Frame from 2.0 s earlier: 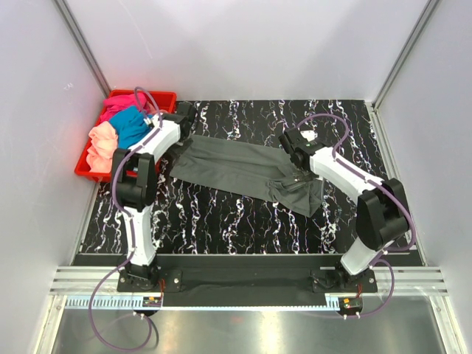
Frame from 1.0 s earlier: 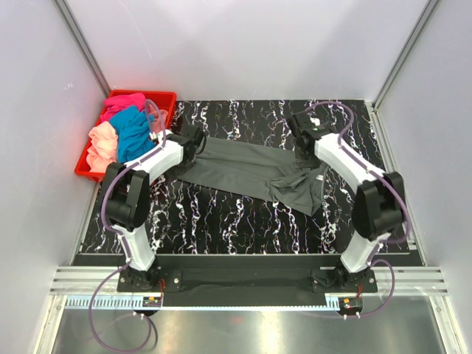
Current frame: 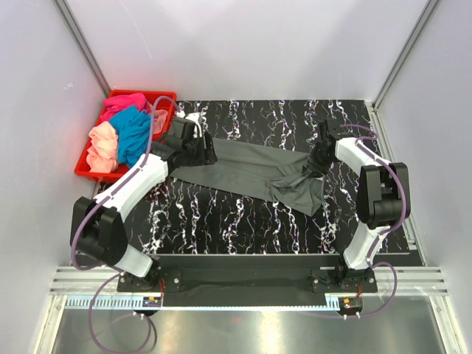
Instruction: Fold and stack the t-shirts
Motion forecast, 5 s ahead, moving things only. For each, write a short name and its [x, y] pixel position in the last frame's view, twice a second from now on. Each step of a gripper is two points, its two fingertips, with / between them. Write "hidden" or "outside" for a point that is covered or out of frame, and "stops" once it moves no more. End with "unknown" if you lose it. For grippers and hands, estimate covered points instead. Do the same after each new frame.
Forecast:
robot's left gripper: [201, 160]/[217, 159] [198, 157]/[214, 156] [198, 159]/[215, 158] [197, 161]/[214, 159] [194, 162]/[211, 160] [191, 163]/[208, 159] [193, 169]/[209, 164] [193, 175]/[208, 170] [191, 176]/[205, 170] stops
robot's right gripper: [304, 173]/[309, 176] [307, 166]/[307, 166] [294, 156]/[294, 156] [293, 156]/[293, 156] [285, 155]/[285, 155] [282, 156]/[282, 156] [288, 146]/[302, 148] [337, 189]/[343, 197] [328, 189]/[332, 200] [323, 194]/[325, 203] [328, 205]/[328, 205]

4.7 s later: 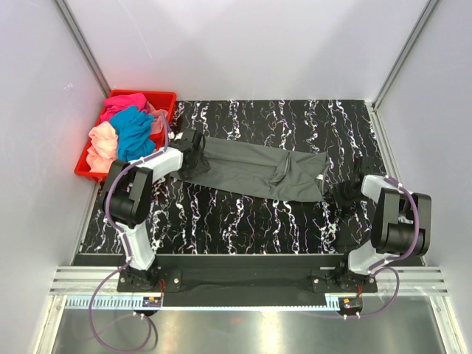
dark grey t-shirt: [252, 170] [254, 178] [254, 178] [254, 178] [254, 178] [254, 178] [254, 178] [256, 177] [267, 168] [277, 161] [279, 159]
robot's left gripper: [190, 177]/[205, 171] [190, 177]/[205, 171] [193, 162]/[208, 156] [188, 162]/[202, 156] [184, 144]/[200, 139] [185, 152]/[201, 147] [187, 155]/[203, 150] [199, 162]/[215, 160] [190, 156]/[208, 154] [198, 170]/[211, 169] [207, 172]/[211, 173]
robot's right gripper: [324, 199]/[324, 199] [328, 215]/[328, 215] [334, 196]/[336, 202] [308, 187]/[311, 191] [284, 180]/[289, 186] [274, 175]/[274, 175] [279, 172]/[283, 175] [295, 184]/[299, 191] [309, 173]/[314, 179] [320, 150]/[325, 154] [316, 148]/[322, 152]

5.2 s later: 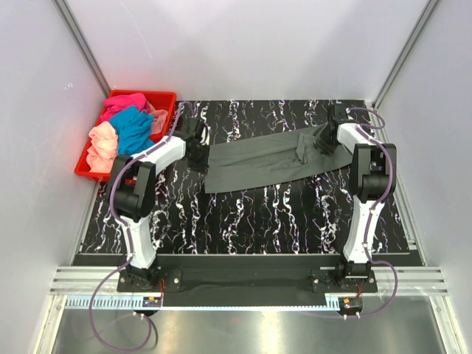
dark grey t-shirt: [280, 159] [281, 158] [280, 158] [280, 158] [275, 159] [266, 164] [265, 164] [268, 161] [269, 158] stops
robot's left gripper: [206, 173]/[206, 173] [197, 175]/[212, 175] [200, 138]/[215, 140] [201, 153]/[213, 156] [201, 160]/[201, 160] [189, 171]/[197, 172] [178, 157]/[193, 158] [191, 153]/[207, 153] [200, 172]/[215, 173] [202, 173]/[206, 174] [206, 180]/[206, 180]
robot's right gripper: [317, 148]/[323, 152] [316, 144]/[322, 148] [309, 129]/[320, 135] [325, 127]/[335, 136] [342, 154]/[351, 164] [339, 154]/[344, 162] [339, 155]/[341, 158] [340, 140]/[340, 140] [337, 118]/[341, 123] [330, 131]/[337, 141] [279, 175]/[288, 183]

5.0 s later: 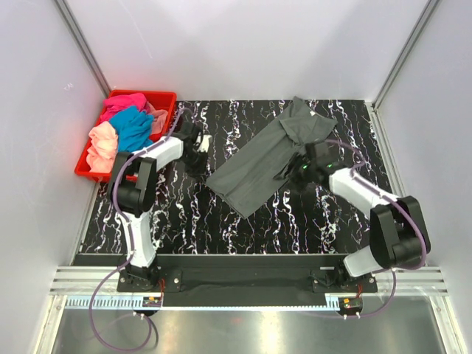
dark grey t-shirt: [270, 157] [266, 164] [266, 166] [265, 167] [273, 180] [279, 189] [280, 191] [280, 191] [281, 190] [283, 183] [285, 174]
robot's left gripper: [206, 181]/[206, 181] [203, 192]/[203, 192] [194, 191]/[209, 192] [194, 179]/[209, 181] [202, 197]/[216, 197] [217, 228]/[232, 229] [230, 239]/[244, 241] [232, 240]/[241, 241] [237, 243]/[237, 243] [248, 227]/[248, 227] [257, 183]/[257, 183]
robot's right gripper: [275, 178]/[284, 186] [248, 205]/[254, 209] [250, 219]/[258, 224] [252, 224]/[255, 226] [275, 236]/[275, 236] [295, 255]/[295, 255] [299, 257]/[299, 257] [299, 257]/[299, 257] [300, 257]/[300, 257] [299, 243]/[299, 243] [308, 208]/[308, 208]

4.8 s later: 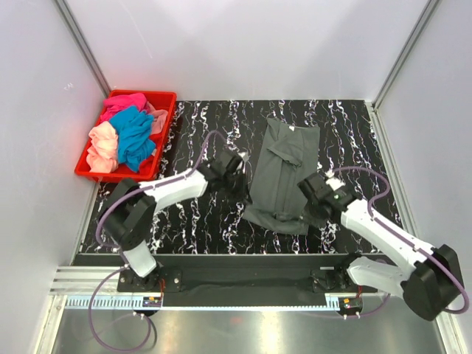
dark grey t-shirt: [284, 178] [285, 168] [285, 166] stops
robot's left gripper: [251, 202]/[251, 202] [259, 170]/[259, 170] [261, 158]/[261, 158] [259, 161]/[259, 161] [254, 159]/[262, 157] [256, 163]/[256, 163] [260, 174]/[260, 174] [265, 162]/[265, 162] [248, 152]/[256, 152] [238, 171]/[249, 172] [244, 183]/[255, 185]
robot's right gripper: [306, 221]/[306, 221] [311, 191]/[311, 191] [319, 180]/[319, 180] [316, 178]/[316, 178] [316, 171]/[320, 172] [316, 181]/[316, 181] [311, 186]/[311, 186] [315, 170]/[315, 170] [317, 162]/[321, 164] [315, 159]/[319, 161] [315, 155]/[324, 161]

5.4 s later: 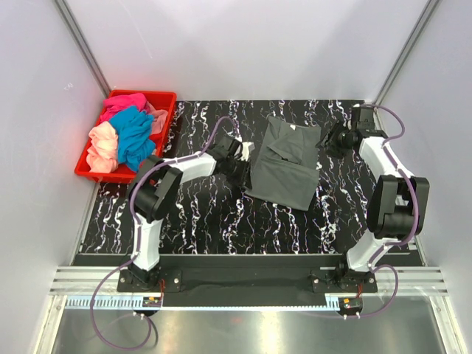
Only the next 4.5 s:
dark grey t-shirt: [285, 164] [278, 173] [268, 185] stops
robot's left gripper: [249, 188]/[252, 188] [238, 205]/[238, 205] [222, 212]/[237, 212] [232, 188]/[243, 190] [232, 184]/[243, 187] [236, 181]/[245, 183] [238, 180]/[244, 182] [238, 180]/[244, 182] [237, 180]/[244, 182] [238, 176]/[246, 179]
robot's right gripper: [317, 146]/[325, 152] [307, 162]/[315, 167] [291, 195]/[299, 199] [303, 189]/[309, 193] [298, 188]/[303, 191] [295, 187]/[298, 190] stops

